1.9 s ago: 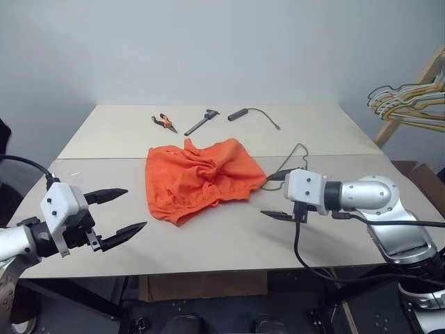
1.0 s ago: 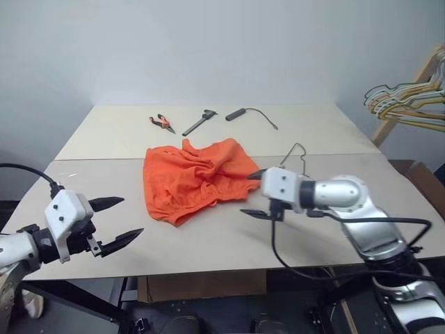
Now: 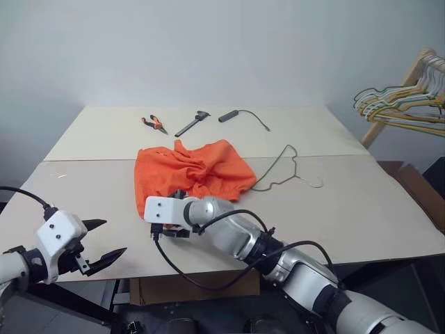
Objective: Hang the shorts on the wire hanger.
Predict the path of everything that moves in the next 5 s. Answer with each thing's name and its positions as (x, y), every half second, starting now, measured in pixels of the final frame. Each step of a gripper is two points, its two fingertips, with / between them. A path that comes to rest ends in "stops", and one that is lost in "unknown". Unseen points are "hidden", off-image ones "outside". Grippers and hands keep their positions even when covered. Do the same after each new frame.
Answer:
orange shorts: (189, 177) (192, 180) (195, 183) (202, 191) (209, 198) (208, 196) (206, 196) (200, 198) (193, 213) (192, 221) (192, 221)
green wire hanger: (283, 171) (284, 172) (284, 172) (276, 169) (276, 169) (276, 169) (274, 169) (269, 168) stops
left gripper: (107, 221)/(127, 248) (109, 222)/(129, 248) (111, 222)/(130, 249) (118, 219)/(136, 246) (127, 207)/(136, 237) (134, 205)/(139, 232) (135, 215)/(137, 226) (126, 233)/(127, 236) (104, 276)/(105, 280) (100, 285)/(101, 288) (112, 259)/(112, 262)
right gripper: (156, 205)/(152, 224) (171, 212)/(169, 225) (186, 219)/(185, 225) (232, 223)/(232, 225) (256, 227)/(256, 229) (252, 221)/(252, 223) (248, 217)/(248, 220) (245, 216)/(246, 219) (248, 228)/(249, 231) (253, 235)/(254, 237) (262, 211)/(269, 231)

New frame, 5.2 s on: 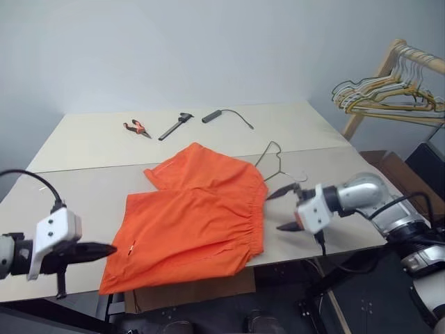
orange shorts: (191, 221) (191, 219) (190, 216) (184, 210) (188, 207) (189, 206) (190, 205) (194, 205) (186, 208) (184, 212) (184, 216)
green wire hanger: (268, 168) (268, 165) (268, 160) (272, 144) (276, 142) (276, 144) (276, 148) (308, 153) (312, 131) (273, 100) (242, 101)
left gripper: (117, 248)/(117, 250) (142, 213)/(142, 215) (167, 184)/(167, 187) (182, 181)/(182, 183) (176, 191)/(176, 193) (174, 195)/(174, 197) (174, 198)/(174, 200) (175, 197)/(175, 199) (178, 183)/(178, 185) (175, 153)/(176, 157) (165, 125)/(168, 134)
right gripper: (266, 199)/(276, 228) (283, 166)/(280, 192) (299, 145)/(284, 166) (302, 149)/(285, 164) (298, 154)/(286, 162) (299, 158)/(293, 162) (305, 160)/(302, 163) (341, 162)/(339, 165) (347, 142)/(346, 145) (311, 115)/(309, 118) (283, 109)/(282, 112)

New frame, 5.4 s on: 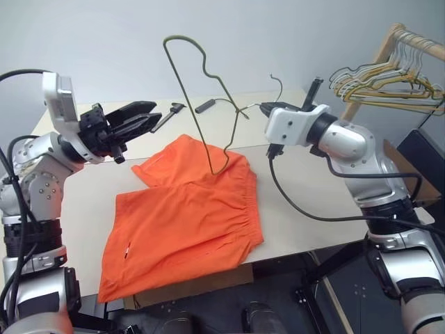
green wire hanger: (217, 102) (199, 113) (188, 119) (186, 115) (180, 112) (143, 90) (147, 92) (150, 94) (154, 95) (217, 92) (280, 155)
left gripper: (156, 104)/(162, 115) (162, 97)/(168, 109) (166, 95)/(169, 101) (166, 96)/(168, 99) (156, 91)/(158, 94) (100, 69)/(103, 71) (104, 70)/(107, 72) (108, 71)/(111, 73) (112, 72)/(115, 74) (146, 131)/(156, 146) (169, 170)/(177, 198)
right gripper: (260, 104)/(259, 107) (244, 111)/(243, 114) (234, 113)/(232, 119) (234, 103)/(230, 120) (238, 106)/(227, 150) (242, 152)/(241, 174) (225, 159)/(224, 174) (208, 166)/(207, 174) (195, 172)/(194, 175) (232, 164)/(232, 167) (287, 217)/(287, 220)

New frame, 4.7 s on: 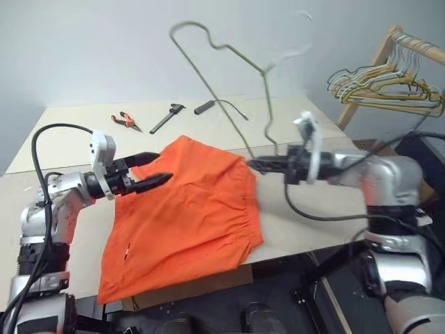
orange shorts: (183, 220) (181, 221) (178, 223) (179, 223) (179, 223) (180, 222) (182, 218) (186, 213) (190, 207) (186, 207) (180, 209)
green wire hanger: (243, 90) (296, 182) (306, 205) (301, 210) (290, 207) (277, 201) (269, 188) (262, 171) (256, 154) (241, 147) (227, 147)
left gripper: (160, 154)/(173, 175) (174, 177)/(179, 209) (182, 188)/(184, 221) (183, 190)/(185, 223) (183, 188)/(186, 221) (182, 189)/(185, 221) (183, 179)/(187, 211) (184, 162)/(190, 194) (185, 144)/(193, 176) (181, 127)/(191, 155) (178, 130)/(187, 153)
right gripper: (247, 161)/(247, 164) (304, 239)/(304, 242) (317, 254)/(317, 257) (309, 259)/(309, 261) (297, 256)/(297, 259) (289, 249)/(289, 252) (284, 235)/(284, 238) (280, 217)/(280, 220) (275, 198)/(275, 201) (268, 188)/(268, 190) (259, 184)/(259, 187)

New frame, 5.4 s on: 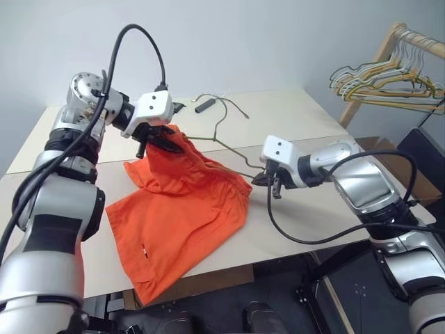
orange shorts: (176, 211) (175, 211) (174, 211) (169, 214) (168, 213) (178, 211) (191, 208) (196, 208) (200, 204) (201, 202) (202, 200)
green wire hanger: (215, 148) (212, 141) (208, 136) (206, 141) (204, 138) (196, 141) (189, 143) (189, 150) (191, 150) stops
left gripper: (176, 132)/(184, 151) (177, 138)/(184, 149) (179, 143)/(181, 147) (178, 146)/(180, 149) (176, 144)/(178, 148) (169, 145)/(171, 148) (161, 147)/(163, 150) (158, 153)/(161, 155) (160, 153)/(162, 155) stops
right gripper: (252, 181)/(252, 184) (273, 154)/(263, 167) (291, 139)/(272, 161) (272, 190)/(256, 200) (235, 202)/(225, 207) (242, 194)/(239, 197) (255, 183)/(254, 186) (261, 180)/(260, 182) (257, 166)/(255, 169) (244, 158)/(243, 164) (237, 154)/(235, 169)

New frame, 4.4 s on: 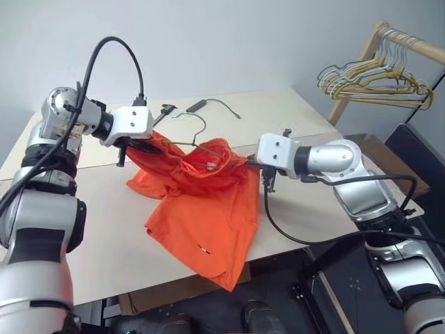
orange shorts: (200, 202) (202, 200) (202, 201) (203, 203) (204, 201) (222, 189) (274, 183) (315, 175) (349, 167) (364, 163) (374, 162)
green wire hanger: (193, 150) (192, 148) (194, 150) (196, 152) (198, 145) (240, 120) (325, 123) (379, 117) (424, 114) hidden hidden
left gripper: (161, 150)/(163, 153) (161, 150)/(163, 152) (164, 152)/(166, 155) (167, 153)/(169, 156) (169, 132)/(170, 158) (152, 84)/(165, 119) (175, 104)/(186, 137) (179, 100)/(191, 130) (187, 98)/(199, 127) (190, 102)/(203, 132) (193, 106)/(204, 136)
right gripper: (246, 159)/(245, 163) (237, 153)/(236, 169) (236, 158)/(233, 170) (236, 164)/(230, 171) (236, 163)/(231, 170) (268, 151)/(264, 156) (325, 133)/(313, 162) (365, 122)/(346, 148) (399, 107)/(376, 131) (412, 104)/(389, 128) (420, 103)/(396, 126)

